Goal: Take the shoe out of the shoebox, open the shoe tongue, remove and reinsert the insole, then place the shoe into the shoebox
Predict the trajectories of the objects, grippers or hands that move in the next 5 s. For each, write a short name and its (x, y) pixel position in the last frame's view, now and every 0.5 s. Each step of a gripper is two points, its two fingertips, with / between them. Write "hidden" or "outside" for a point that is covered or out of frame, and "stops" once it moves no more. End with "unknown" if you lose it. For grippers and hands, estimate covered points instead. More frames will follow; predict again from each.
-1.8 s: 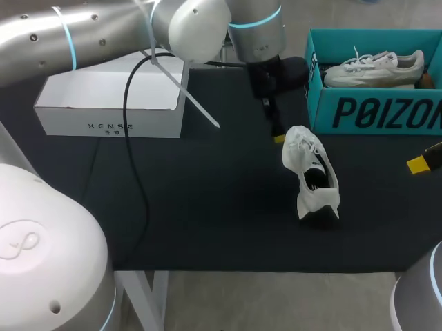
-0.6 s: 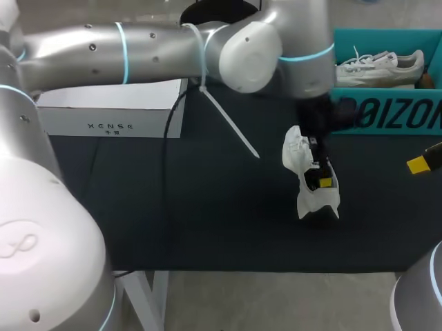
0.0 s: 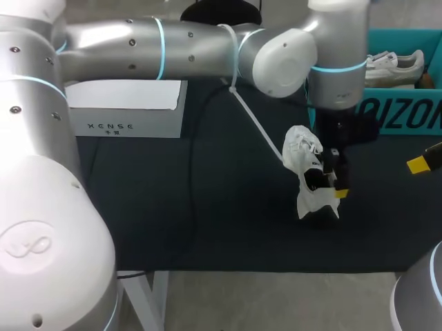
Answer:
white sneaker with black logo: (312, 176) (312, 176) (312, 176) (312, 177) (309, 174) (290, 141) (256, 115) (213, 92) (220, 90) (195, 70) (139, 46)
robot's left gripper: (329, 175)/(340, 196) (323, 183)/(333, 206) (320, 191)/(331, 215) (324, 201)/(327, 207) (321, 196)/(322, 198) (300, 168)/(300, 170) (254, 135)/(253, 137) (201, 106)/(200, 108) (199, 106)/(197, 108) (162, 86)/(159, 87) (98, 62)/(95, 63)

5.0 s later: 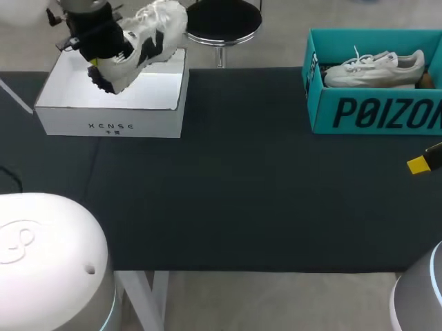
white sneaker with black logo: (139, 46) (143, 47) (142, 45) (114, 40) (100, 44) (102, 62) (108, 79) (113, 91) (116, 97) stops
robot's left gripper: (98, 62)/(95, 63) (96, 62)/(94, 63) (96, 61)/(93, 63) (56, 44)/(53, 45) (35, 38)/(32, 39) (44, 51)/(41, 51) (51, 67)/(48, 67) (60, 80)/(58, 80) (65, 90)/(62, 90) (67, 93)/(64, 92) (79, 84)/(62, 84)

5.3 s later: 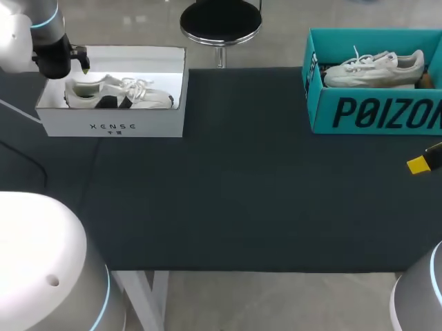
robot's left gripper: (83, 72)/(53, 75) (100, 58)/(72, 72) (112, 60)/(83, 75) stops
robot's right gripper: (410, 169)/(427, 157) (410, 169)/(427, 157) (410, 169)/(427, 157) (410, 169)/(427, 157) (425, 130)/outside (428, 90)/outside (416, 76)/outside (410, 53)/outside (415, 44)/outside (412, 42)/(441, 38) (418, 41)/outside

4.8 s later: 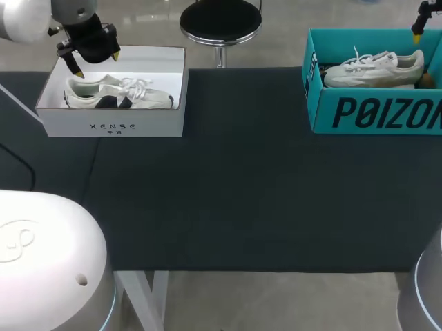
white sneaker: (375, 74) (375, 74) (375, 74) (375, 74) (375, 74) (377, 77) (383, 85) (379, 73) (384, 45) (379, 26) (342, 47)
robot's right gripper: (416, 42)/outside (412, 41)/(441, 40) (404, 55)/(432, 55) (401, 59)/(428, 57) (403, 61)/(430, 58) (409, 65)/(426, 63) (416, 65)/(419, 64) (421, 54)/(424, 54) (433, 18)/(436, 18) (438, 0)/outside (403, 24)/(407, 25)

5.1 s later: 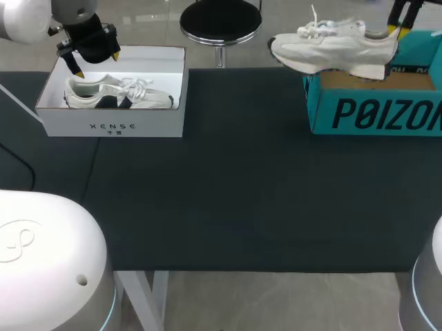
white sneaker: (334, 51) (297, 97) (286, 117) (276, 136) (268, 154) (264, 165) (265, 169) (267, 168) stops
robot's left gripper: (112, 60)/(83, 76) (112, 60)/(83, 76) (112, 60)/(83, 76) (112, 60)/(83, 76) (112, 60)/(83, 76) (112, 60)/(83, 76) (112, 60)/(83, 76) (112, 60)/(83, 76) (112, 60)/(83, 76) (111, 58)/(84, 75) (133, 62)/(108, 77)
robot's right gripper: (393, 37)/(397, 38) (356, 80)/(360, 81) (331, 117)/(335, 118) (334, 123)/(338, 125) (330, 139)/(334, 141) (321, 156)/(325, 158) (321, 162)/(325, 163) (320, 162)/(328, 165) (306, 147)/(338, 159) (305, 140)/(339, 153) (301, 147)/(335, 160)

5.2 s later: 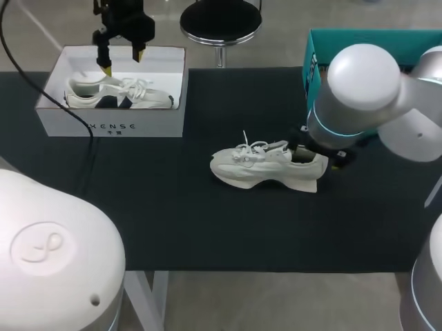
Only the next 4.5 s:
robot's left gripper: (134, 62)/(109, 75) (136, 68)/(121, 81) (154, 79)/(151, 84) (194, 91)/(199, 91) (208, 103)/(220, 103) (194, 97)/(210, 98) stops
robot's right gripper: (295, 151)/(329, 164) (310, 141)/(344, 156) (340, 130)/(373, 149) (393, 120)/(428, 139) (421, 129)/outside (416, 128)/outside (416, 128)/(439, 136) (404, 140)/(424, 141) (407, 156)/(414, 145) (408, 155)/(408, 141)

